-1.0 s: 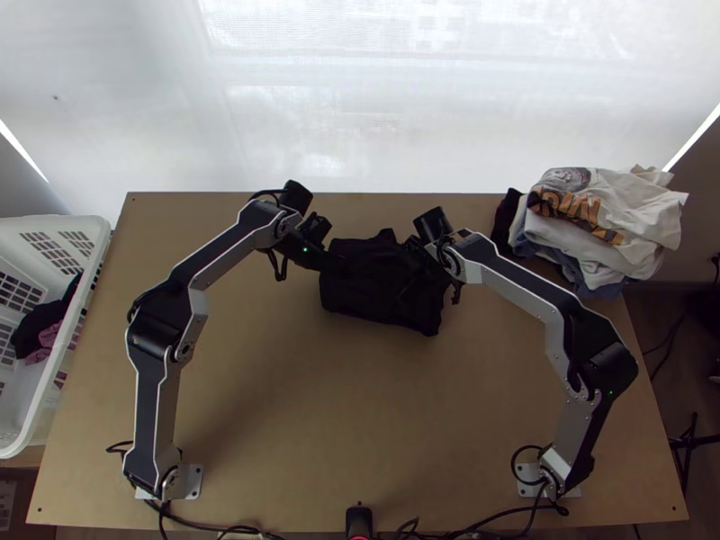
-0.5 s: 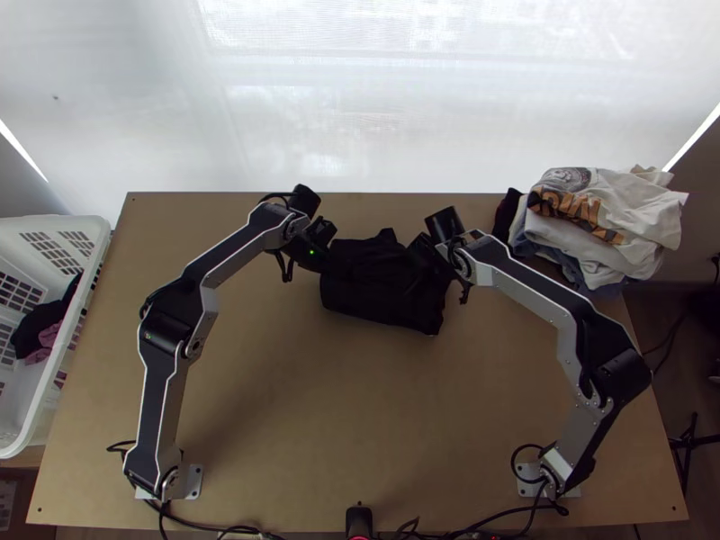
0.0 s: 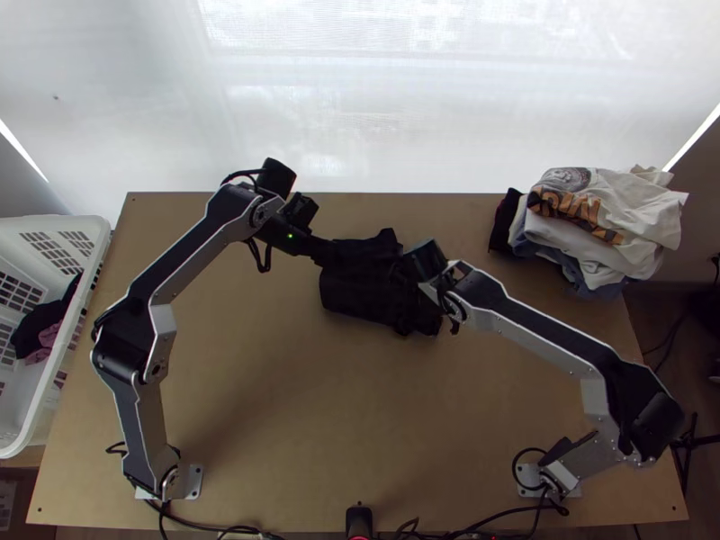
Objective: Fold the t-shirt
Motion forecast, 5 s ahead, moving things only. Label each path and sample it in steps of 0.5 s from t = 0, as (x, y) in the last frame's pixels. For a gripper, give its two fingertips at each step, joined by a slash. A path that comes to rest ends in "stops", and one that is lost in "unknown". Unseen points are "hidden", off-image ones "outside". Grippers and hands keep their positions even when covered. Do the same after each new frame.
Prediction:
black t-shirt: (385, 281) (385, 281) (385, 281) (386, 279) (397, 263) (455, 218) (583, 162) (637, 163) (668, 180) (646, 189) (624, 197)
robot's left gripper: (318, 255)/(344, 265) (283, 264)/(310, 275) (274, 276)/(299, 287) (272, 276)/(298, 288) (267, 274)/(293, 286) (241, 278)/(269, 287) (219, 294)/(249, 300) (208, 315)/(238, 320) (191, 320)/(222, 324) (182, 321)/(213, 323) (183, 321)/(214, 323)
robot's right gripper: (386, 312)/(402, 275) (373, 334)/(381, 295) (373, 319)/(381, 283) (378, 291)/(379, 288) (385, 247)/(387, 243) (442, 193)/(445, 190) (585, 122)/(591, 120) outside (677, 142)/(682, 141) (609, 148)/(614, 147) (591, 186)/(597, 185)

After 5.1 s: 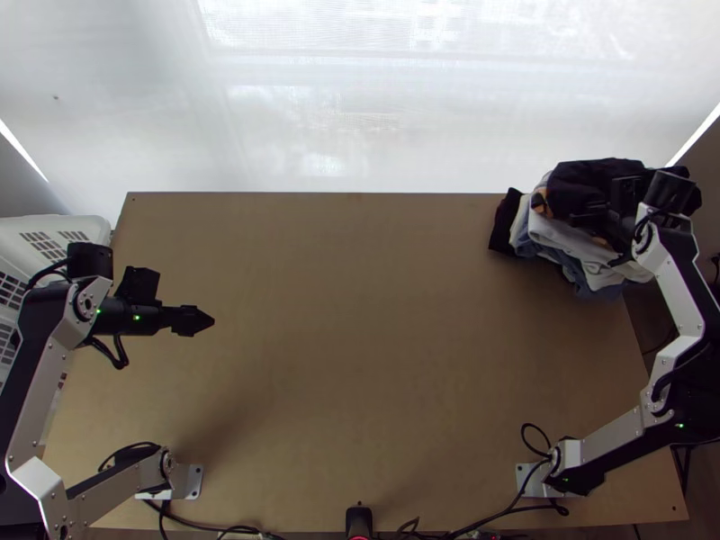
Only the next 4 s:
robot's left gripper: (184, 322)/(215, 324) (192, 324)/(222, 327) (196, 329)/(226, 332) (198, 338)/(228, 341) (201, 337)/(231, 341) (162, 276)/(202, 283) (124, 297)/(173, 304) (134, 332)/(180, 336) (148, 346)/(189, 346)
robot's right gripper: (588, 201)/(601, 200) (590, 186)/(636, 178) (594, 148)/(640, 140) (562, 200)/(600, 195) (562, 217)/(600, 213) (568, 134)/(619, 124) (530, 212)/(588, 197) (522, 295)/(575, 287) (538, 326)/(578, 337)

